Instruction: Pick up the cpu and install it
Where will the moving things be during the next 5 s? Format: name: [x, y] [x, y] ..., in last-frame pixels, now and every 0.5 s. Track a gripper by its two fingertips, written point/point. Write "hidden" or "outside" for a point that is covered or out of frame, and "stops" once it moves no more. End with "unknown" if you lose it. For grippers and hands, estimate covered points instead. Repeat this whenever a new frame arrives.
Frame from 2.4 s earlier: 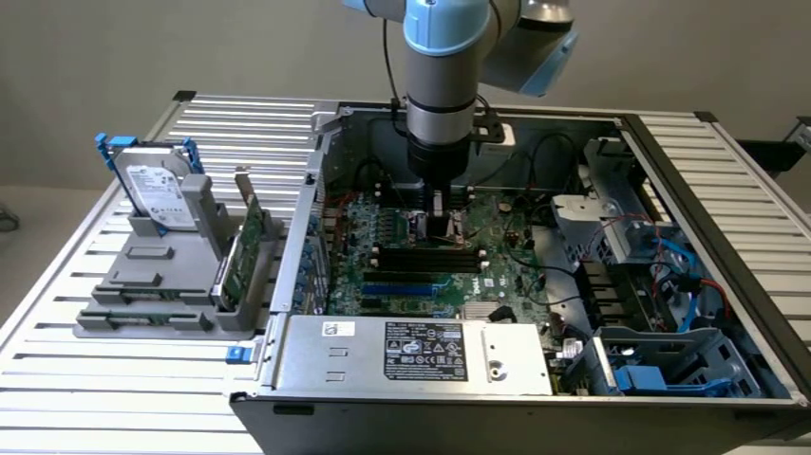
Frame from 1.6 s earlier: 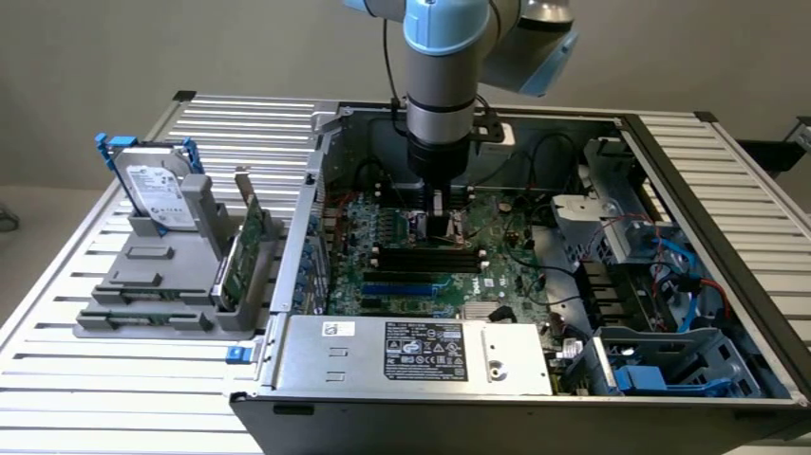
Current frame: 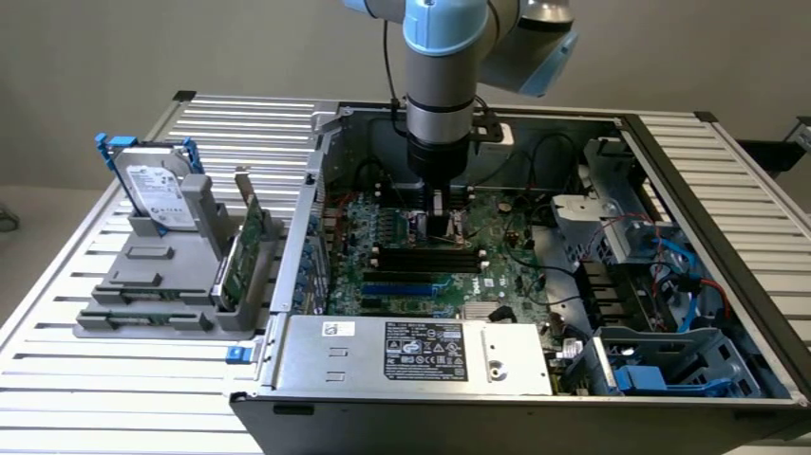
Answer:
gripper: [434, 238]/[433, 215] [434, 238]/[433, 215] [434, 238]/[433, 215] [434, 238]/[433, 216] [434, 238]/[433, 216] [434, 239]/[433, 214] [434, 240]/[433, 213] [434, 239]/[433, 212] [435, 235]/[433, 208] [436, 227]/[434, 200] [437, 219]/[435, 197]

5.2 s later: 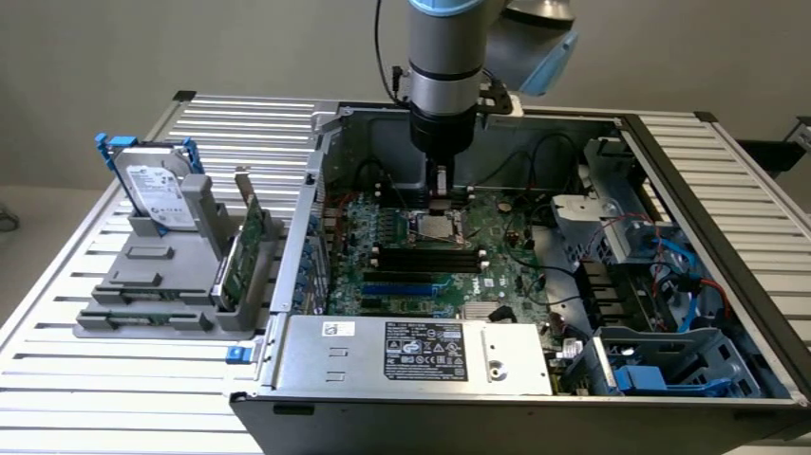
gripper: [437, 215]/[436, 198] [441, 205]/[440, 199] [451, 199]/[450, 199] [465, 197]/[465, 197] [482, 197]/[482, 196] [500, 195]/[500, 195] [509, 197]/[509, 197] [517, 198]/[516, 198] stops

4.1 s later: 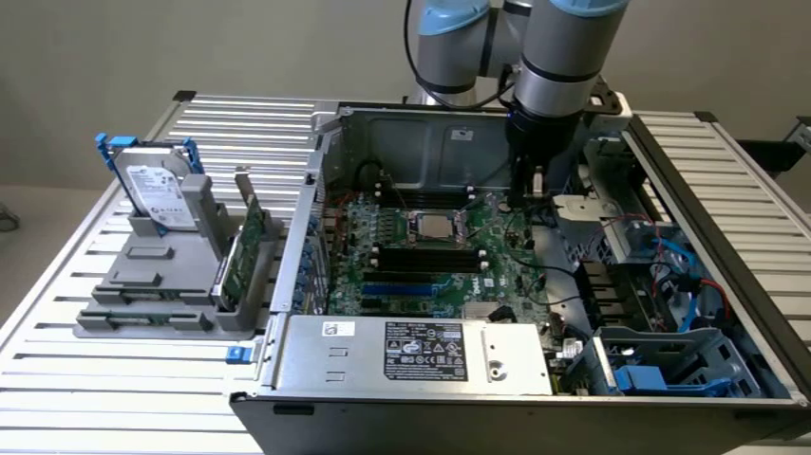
metal CPU socket retention plate: [466, 217] [466, 217] [466, 217] [466, 217] [459, 219] [452, 221] [445, 223] [437, 225] stops
gripper: [516, 203]/[516, 202] [515, 206]/[515, 205] [513, 203]/[513, 203] [507, 202]/[506, 201] [495, 201]/[495, 200] [485, 199]/[485, 199] [476, 197]/[476, 197] [466, 195]/[466, 194] [458, 193]/[458, 193] [444, 195]/[444, 195] [428, 199]/[428, 198]

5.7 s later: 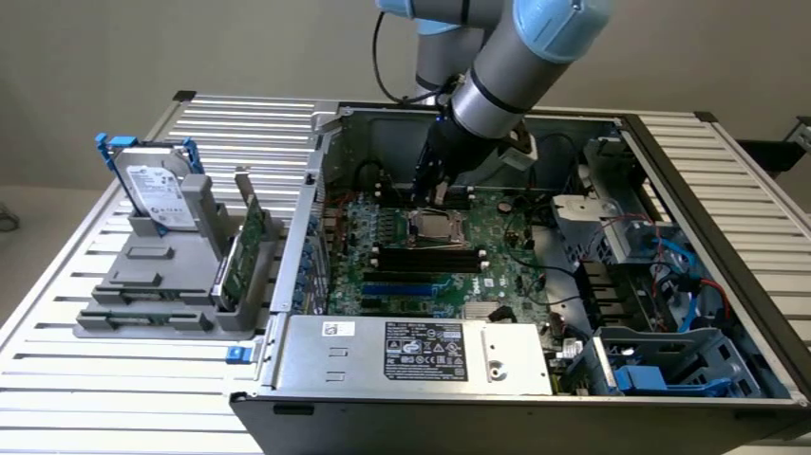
gripper: [412, 204]/[412, 203] [408, 206]/[408, 206] [410, 210]/[410, 209] [410, 213]/[410, 212] [412, 216]/[412, 216] [412, 219]/[412, 219] stops

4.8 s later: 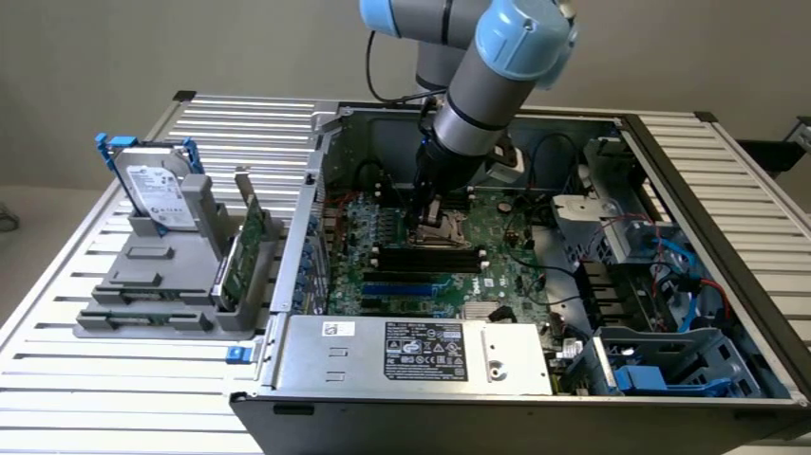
gripper: [411, 224]/[411, 223] [409, 221]/[409, 221] [405, 220]/[405, 220] [398, 219]/[398, 219] [393, 217]/[394, 216] [392, 213]/[392, 213] [390, 209]/[390, 208] [387, 205]/[387, 204] stops

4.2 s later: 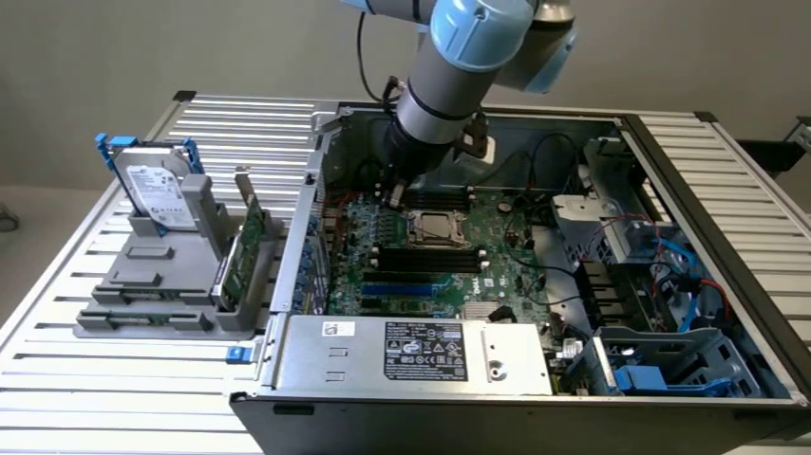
gripper: [386, 202]/[386, 201] [385, 201]/[385, 201] [385, 201]/[385, 200] [385, 200]/[385, 199] [385, 199]/[385, 199] [371, 196]/[371, 196] [371, 193]/[371, 193] [373, 191]/[373, 191] [375, 188]/[375, 188] stops

